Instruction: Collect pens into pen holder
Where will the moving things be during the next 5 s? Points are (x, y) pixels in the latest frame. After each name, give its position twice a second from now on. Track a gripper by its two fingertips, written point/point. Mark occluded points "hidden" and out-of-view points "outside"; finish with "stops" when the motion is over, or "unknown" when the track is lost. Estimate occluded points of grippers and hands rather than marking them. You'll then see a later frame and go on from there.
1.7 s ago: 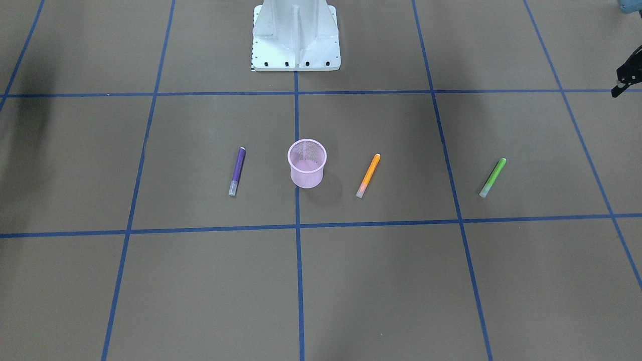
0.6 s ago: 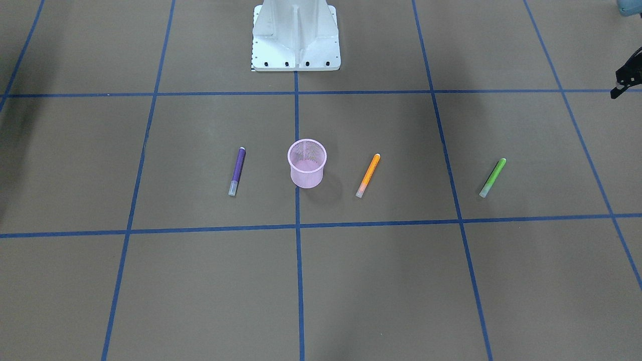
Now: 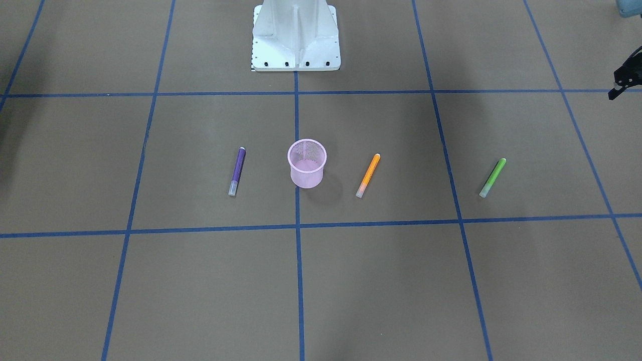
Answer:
yellow pen: hidden hidden hidden hidden hidden hidden hidden hidden (244, 153) (255, 155) (276, 158)
robot's left gripper: outside/(611, 99) outside/(611, 99) outside/(610, 99) outside/(610, 98) outside/(610, 98) outside/(610, 98) (638, 109)/(601, 95) (608, 114)/(578, 99) (600, 119)/(570, 104) stops
robot's right gripper: outside outside outside outside outside outside outside (21, 203)/(14, 205) (181, 175)/(174, 178) (282, 145)/(275, 147) (300, 150)/(293, 152)

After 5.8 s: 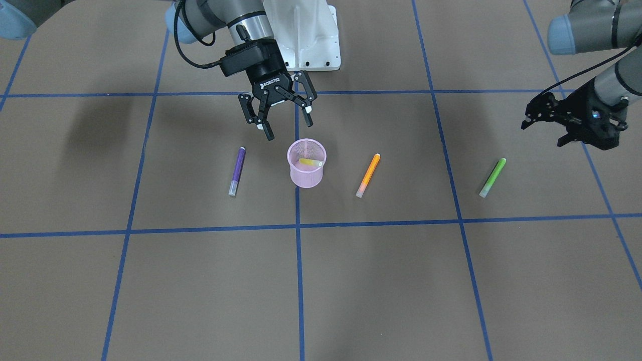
green pen: (493, 178) (493, 178) (493, 178) (493, 178) (490, 178) (483, 178) (471, 177) (395, 163) (327, 153) (295, 150) (299, 156)
robot's left gripper: (556, 144)/(523, 128) (532, 169)/(498, 152) (509, 181)/(483, 162) (506, 186)/(483, 169) (502, 189)/(484, 175) (496, 185)/(490, 180) (473, 182)/(468, 179) (393, 165)/(387, 161) (315, 148)/(309, 144) (290, 152)/(284, 149) (315, 163)/(292, 149)
robot's right gripper: (310, 127)/(274, 140) (264, 136)/(230, 147) (192, 140)/(158, 150) (139, 136)/(105, 147) (137, 138)/(103, 149) (137, 139)/(103, 150) (131, 139)/(97, 150) (111, 149)/(77, 157) (107, 155)/(74, 162) (108, 156)/(75, 163) (132, 157)/(99, 164)

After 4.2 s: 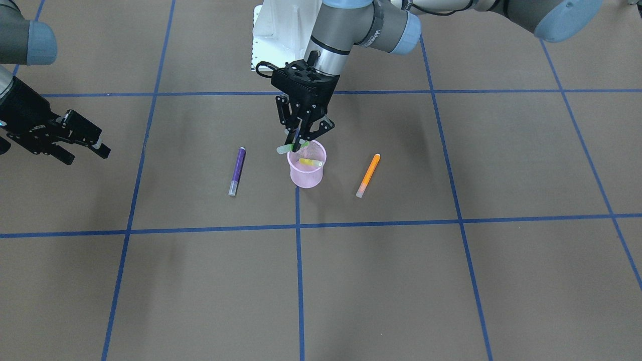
green pen: (293, 147) (297, 153) (301, 158) (305, 164) stops
robot's left gripper: (296, 150)/(290, 146) (295, 157)/(284, 149) (345, 166)/(318, 150) (391, 164)/(362, 148) (410, 161)/(381, 146) stops
robot's right gripper: (108, 156)/(74, 162) (114, 158)/(80, 165) (164, 158)/(131, 164) (223, 162)/(192, 161) (253, 176)/(223, 169) (255, 180)/(228, 173) (251, 179)/(229, 173) (246, 179)/(228, 174) (244, 178)/(229, 175) (242, 177)/(235, 175) (242, 176)/(235, 175)

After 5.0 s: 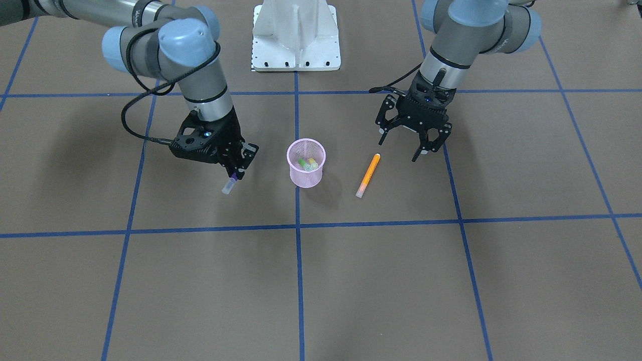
purple pen: (236, 173) (257, 168) (279, 162) (301, 156) (308, 162) stops
robot's left gripper: (412, 160)/(382, 144) (413, 159)/(382, 143) (414, 159)/(383, 144) (416, 161)/(385, 146) (410, 171)/(380, 158) (395, 191)/(370, 176) (391, 189)/(366, 174) (383, 182)/(359, 169) (379, 181)/(357, 169) (378, 181)/(359, 171) (371, 178)/(366, 175)
robot's right gripper: (241, 177)/(235, 176) (259, 164)/(252, 164) (286, 153)/(279, 153) (296, 153)/(282, 153) (281, 142)/(243, 144) (208, 153)/(170, 154) (196, 155)/(157, 156) (194, 158)/(156, 158) stops

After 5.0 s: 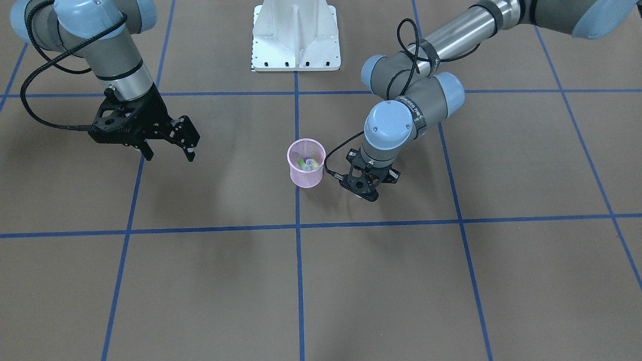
orange pen: (368, 175) (345, 165) (328, 160) (315, 160) (302, 160) stops
robot's left gripper: (371, 178)/(366, 175) (353, 168)/(347, 165) (324, 153)/(317, 150) (299, 158)/(293, 155) (303, 162)/(293, 157) (318, 161)/(282, 144) (402, 162)/(365, 148) (567, 154)/(526, 144) outside/(621, 139) outside/(629, 134) outside/(628, 132)
robot's right gripper: (192, 159)/(153, 159) (192, 158)/(153, 158) (191, 159)/(153, 159) (192, 159)/(153, 159) (192, 157)/(154, 158) (191, 158)/(152, 158) (137, 164)/(98, 166) (10, 172)/outside outside outside outside

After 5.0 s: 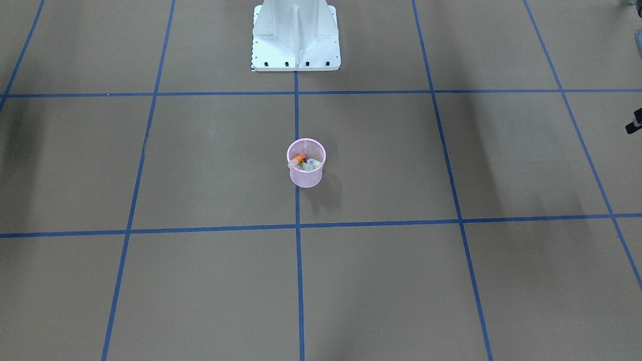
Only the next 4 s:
robot's left gripper: outside/(628, 132) outside/(628, 132) outside/(636, 131) outside outside outside/(641, 139) stops

